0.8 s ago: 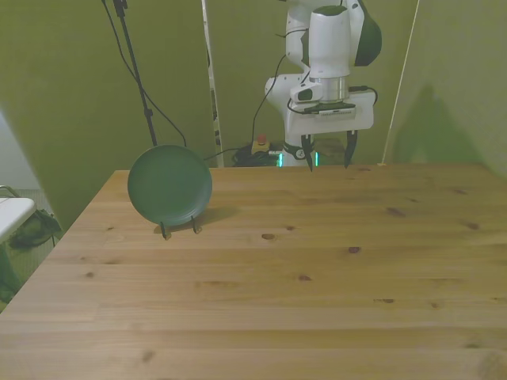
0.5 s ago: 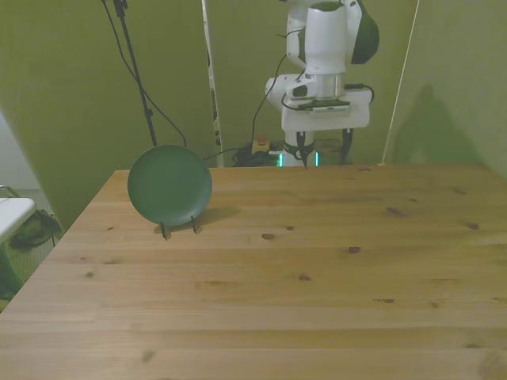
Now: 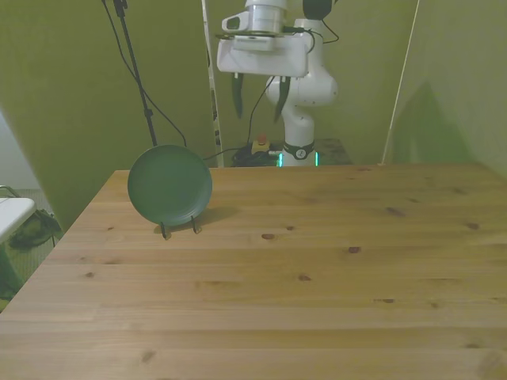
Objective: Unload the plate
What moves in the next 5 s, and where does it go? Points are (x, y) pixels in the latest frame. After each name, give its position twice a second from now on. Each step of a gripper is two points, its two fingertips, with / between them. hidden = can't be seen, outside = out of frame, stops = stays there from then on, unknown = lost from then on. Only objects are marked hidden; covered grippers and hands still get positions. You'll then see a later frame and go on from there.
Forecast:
green plate: (170, 185) (170, 185) (170, 185) (170, 185) (170, 185) (170, 185) (170, 185) (169, 184) (169, 178) (188, 156) (257, 176)
gripper: (236, 113)/(269, 117) (183, 113)/(210, 121) (162, 120)/(182, 134) (141, 129)/(157, 145) (142, 141)/(158, 159) (145, 142)/(161, 160) (150, 148)/(162, 161) (150, 152)/(155, 157) (149, 151)/(149, 151) (155, 130)/(155, 130) (220, 156)/(220, 156)

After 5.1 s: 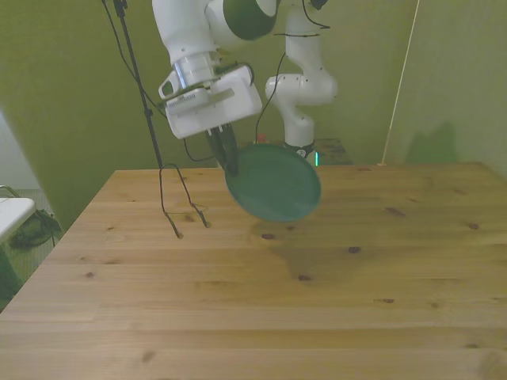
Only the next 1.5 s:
green plate: (273, 182) (280, 237) (277, 252) (275, 253)
gripper: (232, 170)/(232, 170) (242, 234)/(242, 234) (235, 245)/(235, 245) (231, 244)/(235, 244)

